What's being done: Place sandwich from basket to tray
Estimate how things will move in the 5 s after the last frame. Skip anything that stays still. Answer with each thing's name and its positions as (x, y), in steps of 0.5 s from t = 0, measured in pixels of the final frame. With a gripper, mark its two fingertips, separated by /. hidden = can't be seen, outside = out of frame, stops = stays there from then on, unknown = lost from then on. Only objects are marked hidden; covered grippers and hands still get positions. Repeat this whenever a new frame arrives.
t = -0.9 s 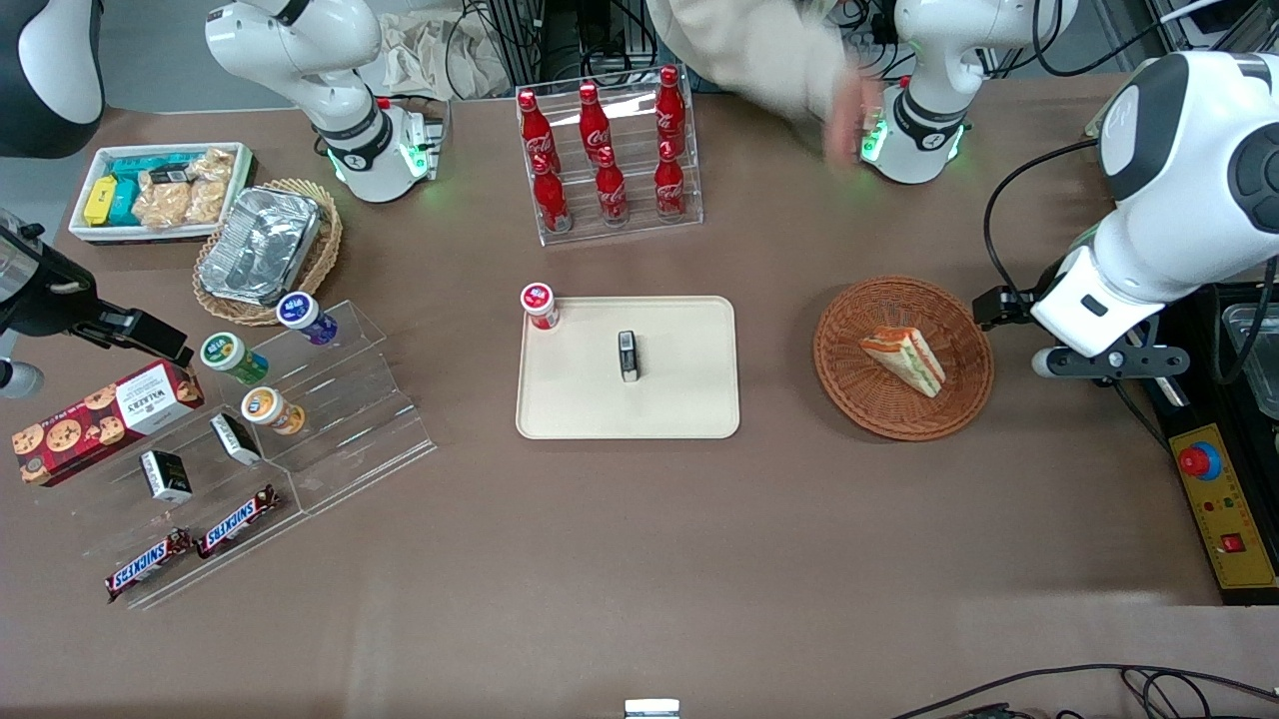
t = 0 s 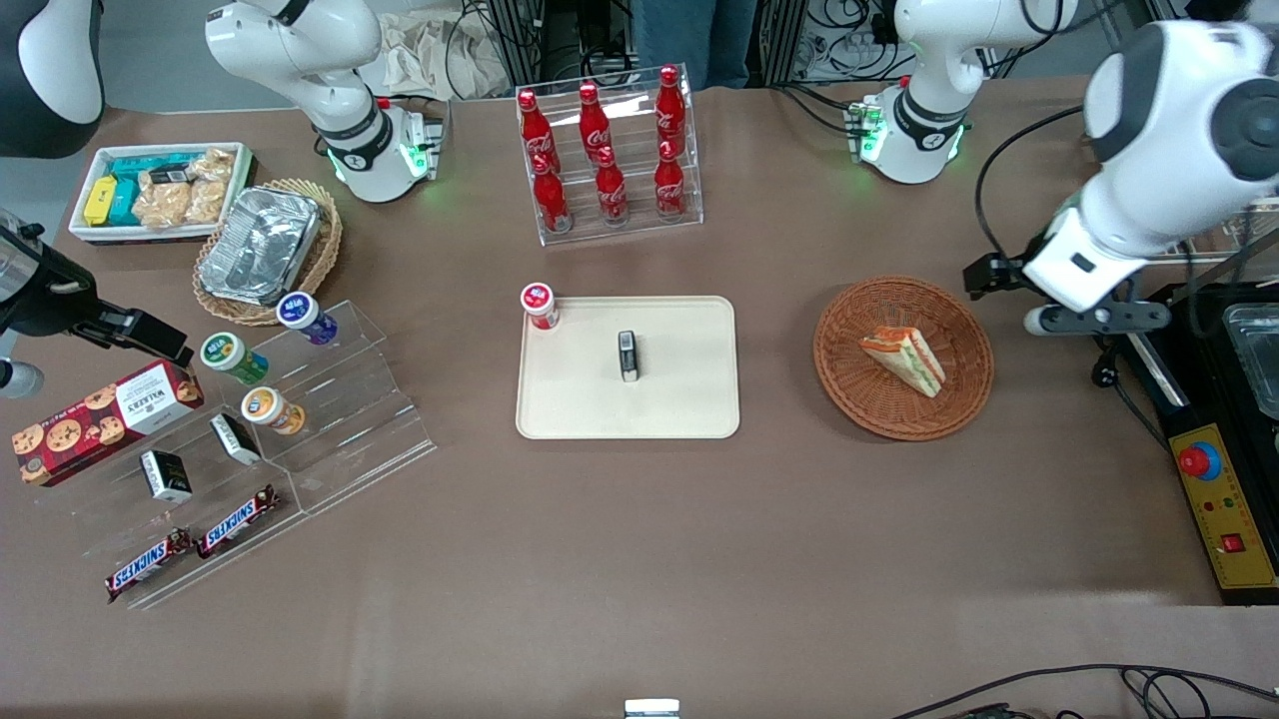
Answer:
wrapped triangular sandwich: (905, 357) (905, 357) (905, 357) (905, 357) (910, 353) (937, 339) (963, 326) (930, 330) (847, 347) (765, 363) (709, 379)
gripper: (975, 294)/(1045, 290) (940, 304)/(994, 282) (906, 346)/(947, 313) (888, 360)/(922, 329) (902, 350)/(911, 341) (932, 335)/(940, 329) (962, 310)/(971, 305) (934, 305)/(944, 300) (849, 287)/(859, 284) (741, 317)/(750, 317) (701, 348)/(710, 348)

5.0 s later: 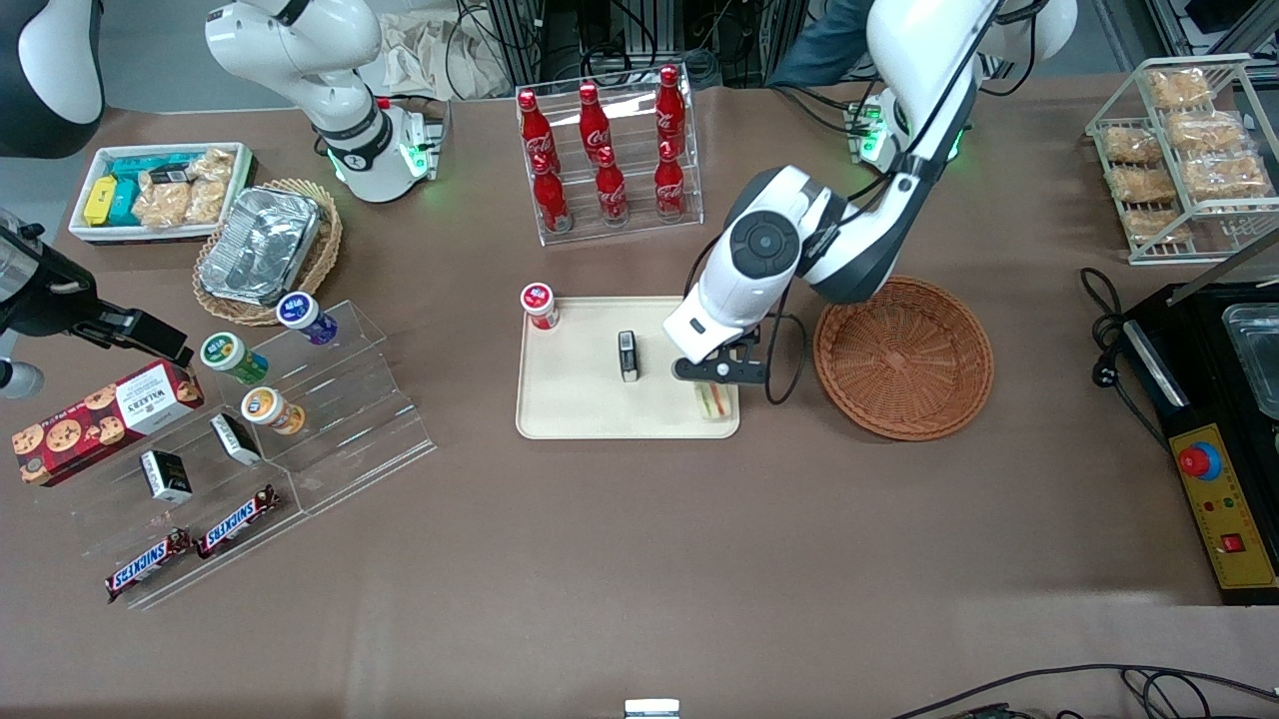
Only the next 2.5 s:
gripper: (701, 348)/(710, 348) (701, 355)/(713, 356) (715, 350)/(765, 353) (864, 310)/(931, 322) (970, 286)/(1045, 289) (1011, 289)/(1093, 290)

